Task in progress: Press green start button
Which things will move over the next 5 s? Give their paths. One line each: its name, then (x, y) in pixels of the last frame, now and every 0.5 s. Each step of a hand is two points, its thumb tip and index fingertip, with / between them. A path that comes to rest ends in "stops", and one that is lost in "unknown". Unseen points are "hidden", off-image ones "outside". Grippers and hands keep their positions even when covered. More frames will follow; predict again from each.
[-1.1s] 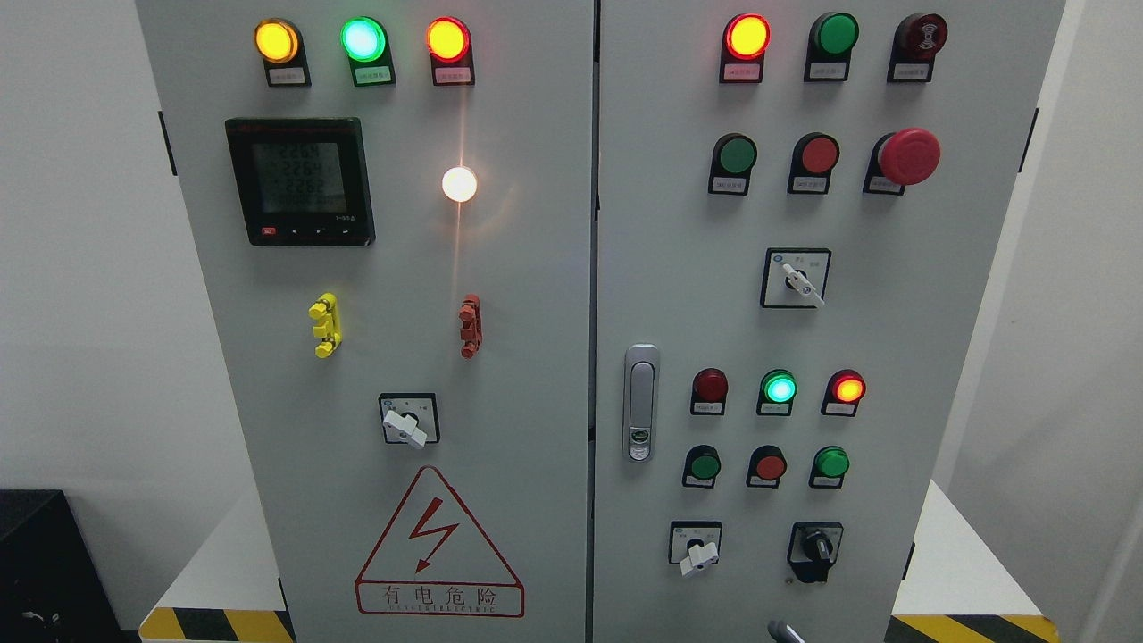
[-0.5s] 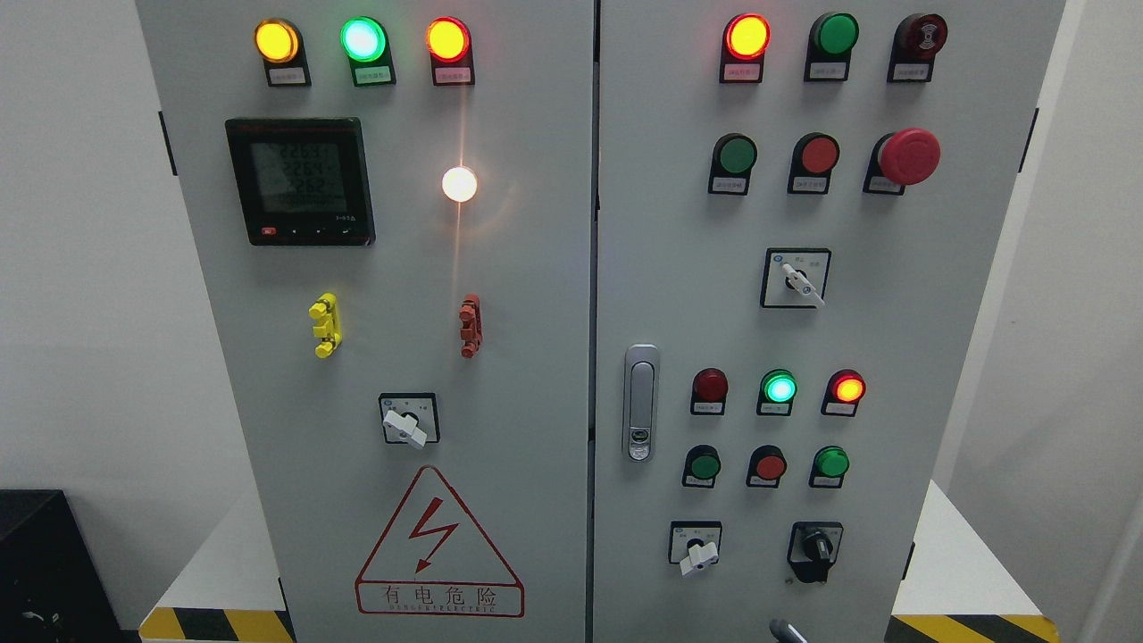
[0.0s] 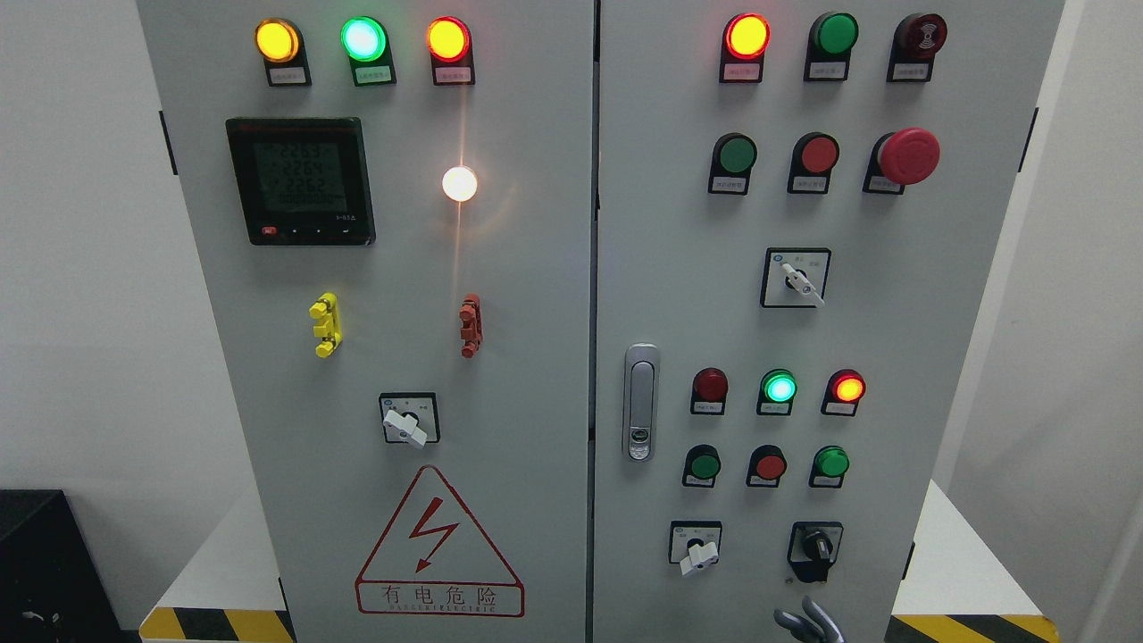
robot hand: (764, 641)/(805, 602) (760, 641)/(813, 574) (741, 641)/(792, 545) (719, 629)/(772, 521) (699, 604)/(746, 498) (682, 583)/(724, 482) (674, 572)/(711, 474) (669, 567)/(705, 468) (667, 562)/(704, 464) (668, 561)/(704, 464) (681, 572)/(718, 474)

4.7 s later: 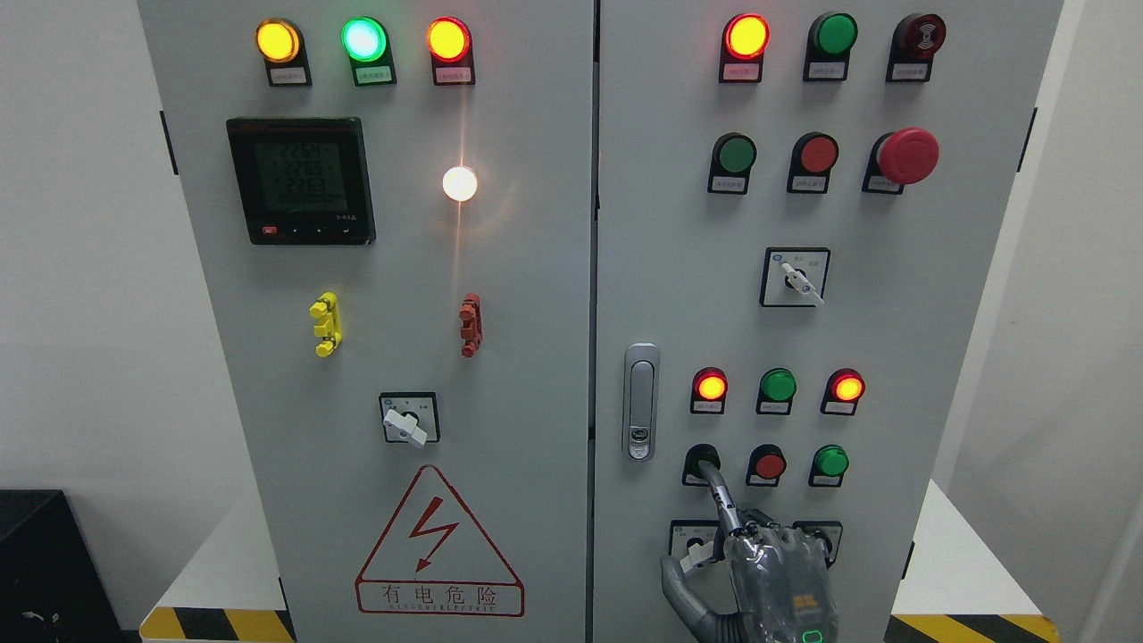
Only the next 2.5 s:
robot hand: (670, 561)/(704, 464) (688, 579)/(727, 481) (707, 597)/(751, 497) (736, 627)/(780, 533) (761, 641)/(791, 551) (779, 641)/(794, 539)

